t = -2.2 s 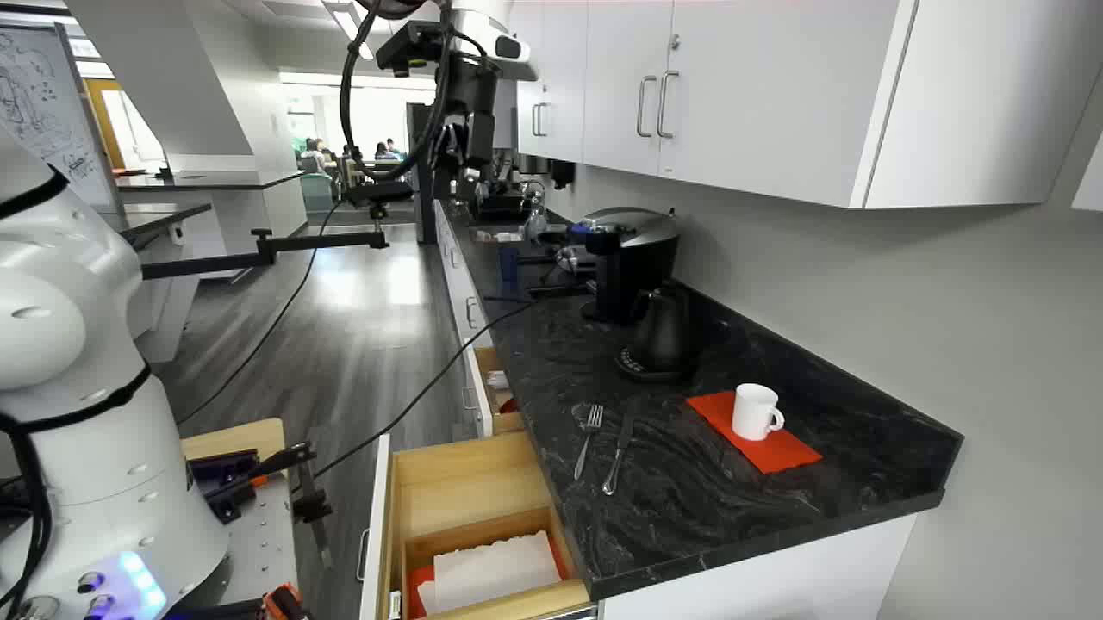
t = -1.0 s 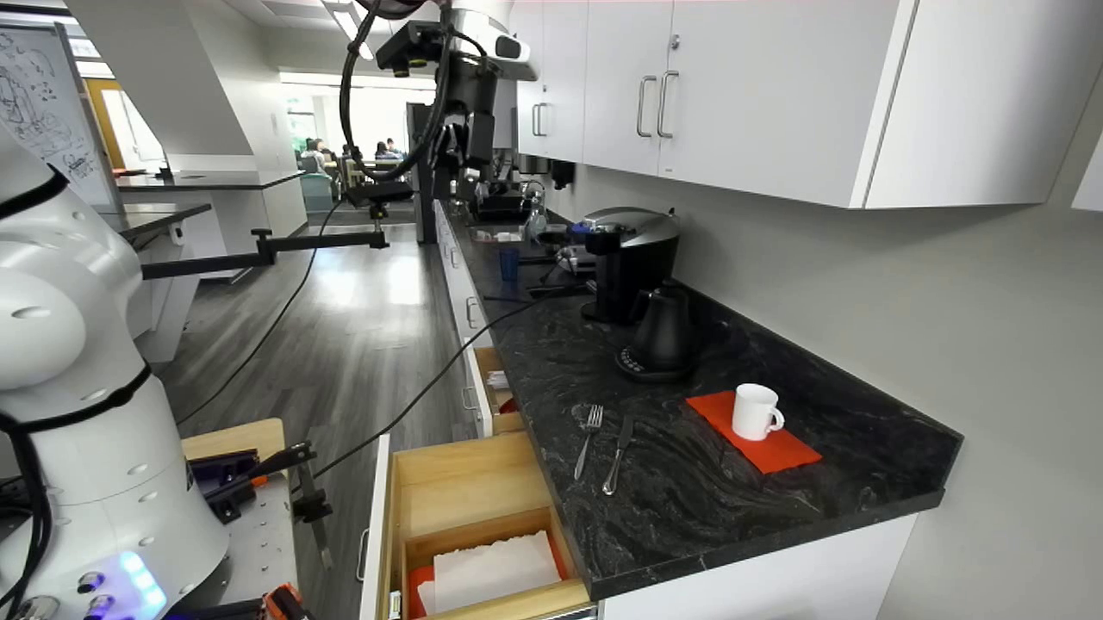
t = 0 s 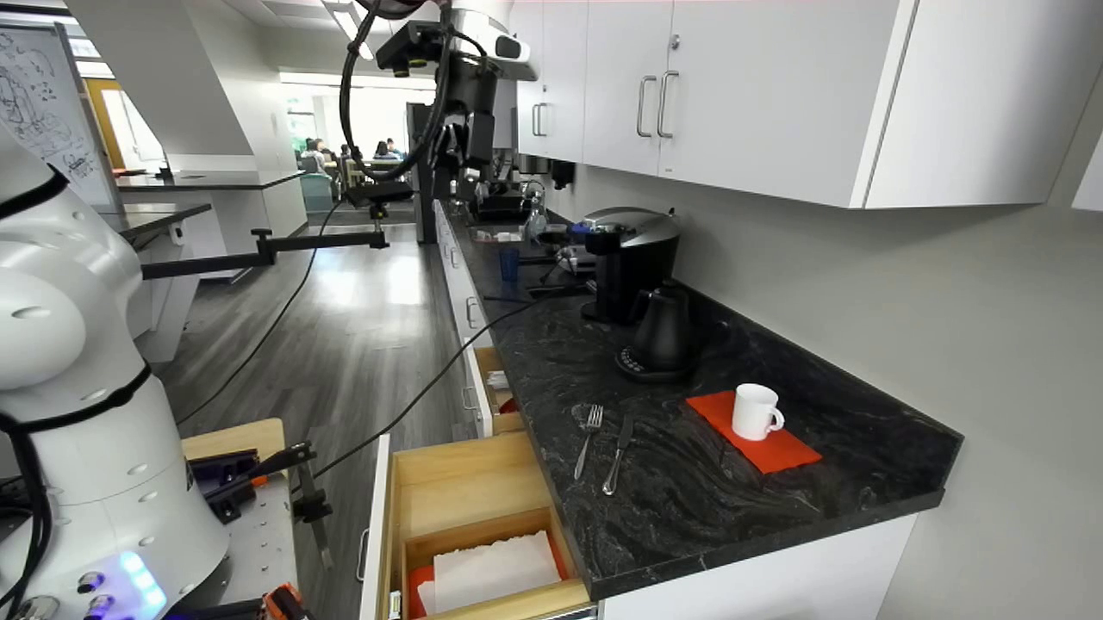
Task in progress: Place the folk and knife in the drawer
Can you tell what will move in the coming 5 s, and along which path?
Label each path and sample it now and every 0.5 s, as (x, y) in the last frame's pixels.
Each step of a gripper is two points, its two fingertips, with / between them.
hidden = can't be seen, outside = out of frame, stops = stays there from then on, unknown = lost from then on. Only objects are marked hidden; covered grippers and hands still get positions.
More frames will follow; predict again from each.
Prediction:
gripper: (467, 200)/(443, 200) (471, 204)/(446, 203) (543, 253)/(509, 250) (596, 288)/(556, 283) (602, 303)/(558, 296) (592, 346)/(549, 336) (568, 382)/(525, 369) (518, 407)/(476, 392) (518, 406)/(475, 391) (533, 421)/(491, 404) (595, 457)/(554, 439)

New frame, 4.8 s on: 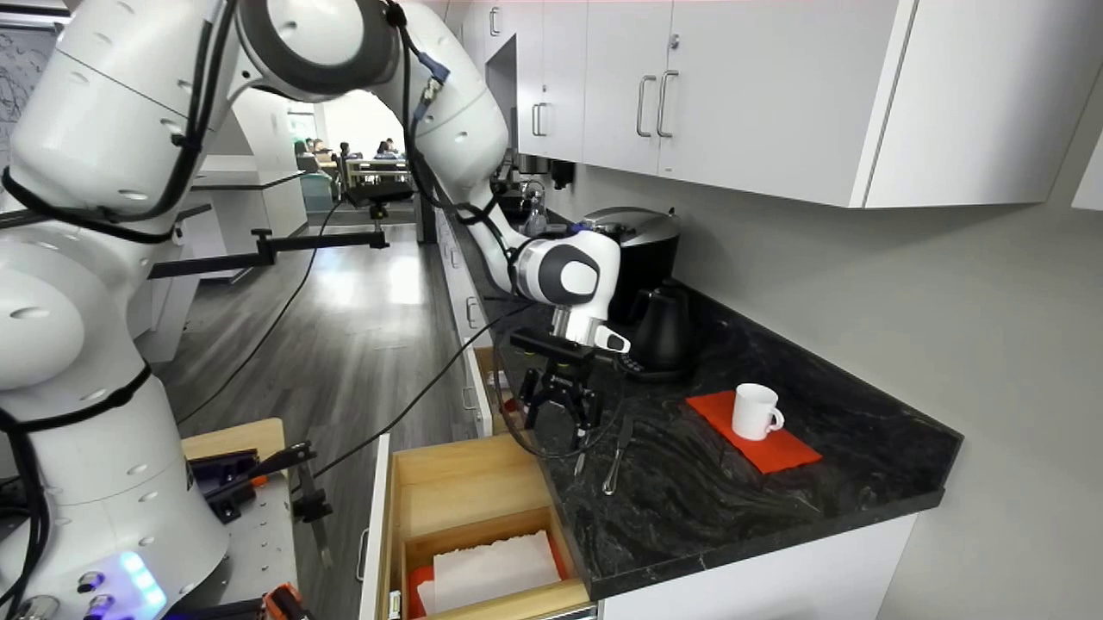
silver fork: (588, 439) (588, 439) (588, 439) (588, 439) (588, 440) (589, 441) (579, 441) (550, 420) (516, 425) (477, 440) (452, 452)
gripper: (574, 449)/(533, 431) (605, 457)/(564, 441) (607, 447)/(566, 432) (611, 448)/(569, 434) (606, 450)/(577, 440) (594, 453)/(586, 450) (577, 454)/(574, 452) (549, 427)/(545, 424) (512, 434)/(509, 431) (488, 444)/(486, 440) (439, 460)/(439, 456)

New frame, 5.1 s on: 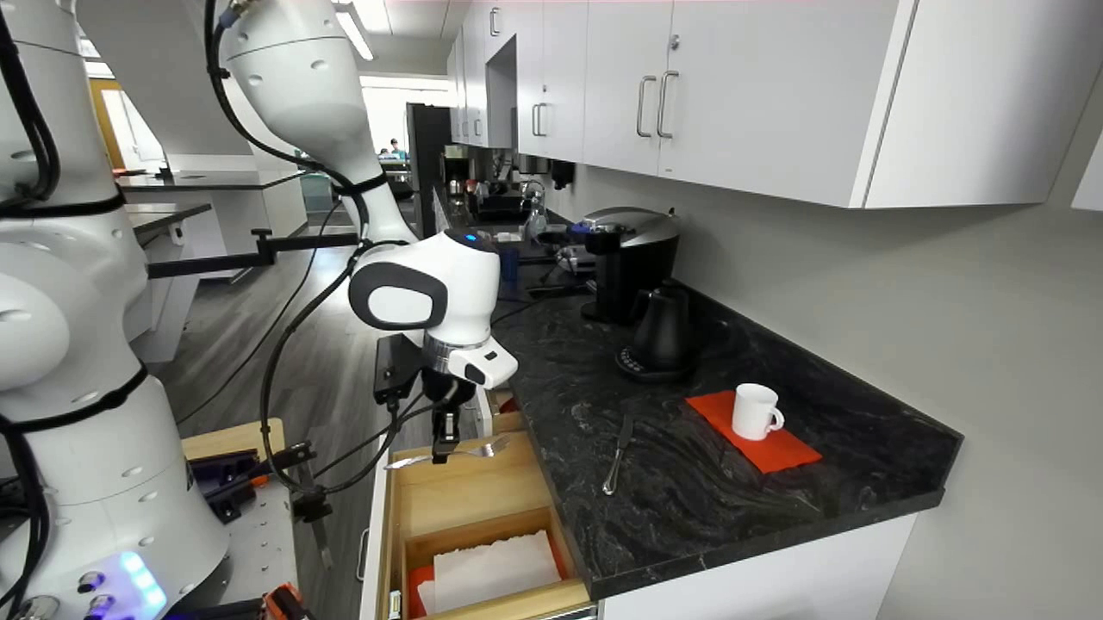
silver fork: (450, 453) (451, 470) (461, 492) (481, 519) (487, 555) stops
gripper: (441, 461)/(440, 457) (443, 471)/(443, 467) (452, 500)/(452, 496) (475, 514)/(474, 510) (472, 532)/(468, 518) (476, 528)/(465, 496) (508, 466)/(487, 440) (556, 446)/(523, 433) (580, 439)/(543, 430) (626, 443)/(581, 433) (659, 447)/(608, 437)

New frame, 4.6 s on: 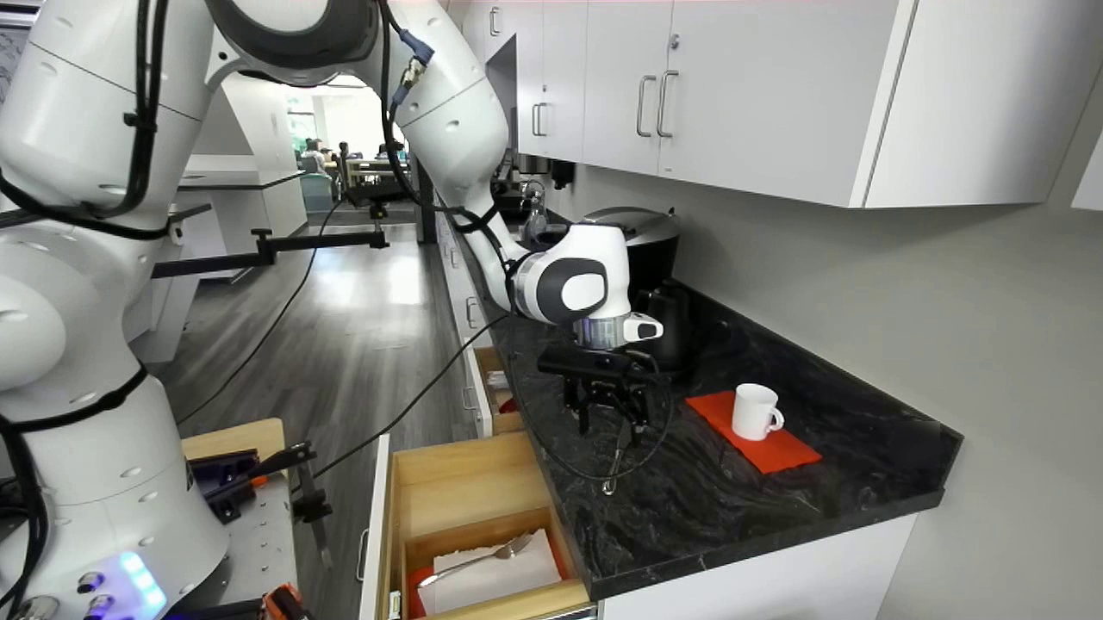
silver table knife: (617, 456) (617, 456) (617, 456) (617, 456) (621, 456) (626, 456) (626, 451) (612, 440) (572, 443) (531, 446) (507, 462)
gripper: (634, 443)/(587, 433) (661, 450)/(610, 439) (659, 464)/(610, 452) (654, 463)/(605, 451) (644, 463)/(610, 454) (632, 460)/(622, 457) (631, 458)/(624, 457) (625, 438)/(617, 436) (591, 423)/(585, 421) (536, 439)/(530, 436) (481, 463)/(476, 459)

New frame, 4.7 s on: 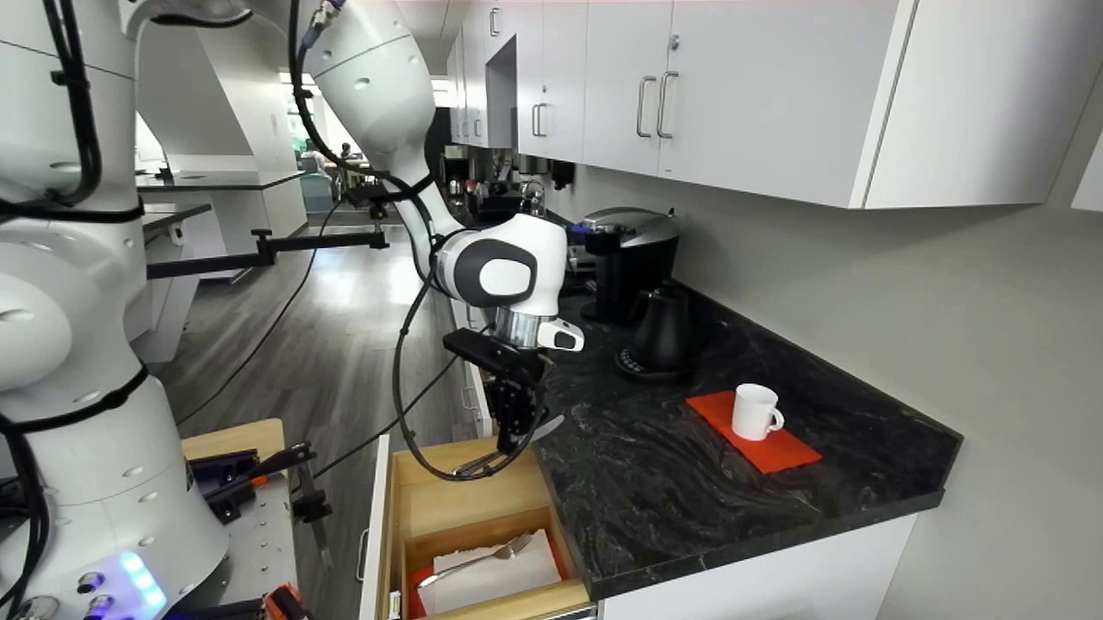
silver table knife: (512, 448) (503, 475) (493, 502) (498, 515) (514, 517) (519, 518) (483, 518) (464, 518) (484, 549) (496, 574) (492, 583)
gripper: (512, 451)/(507, 448) (463, 467)/(458, 462) (464, 507)/(461, 501) (521, 523)/(518, 517) (535, 524)/(532, 518) (518, 525)/(515, 519) (484, 522)/(481, 516) (454, 529)/(453, 523) (472, 522)/(469, 516) (491, 523)/(481, 499) (491, 527)/(474, 486)

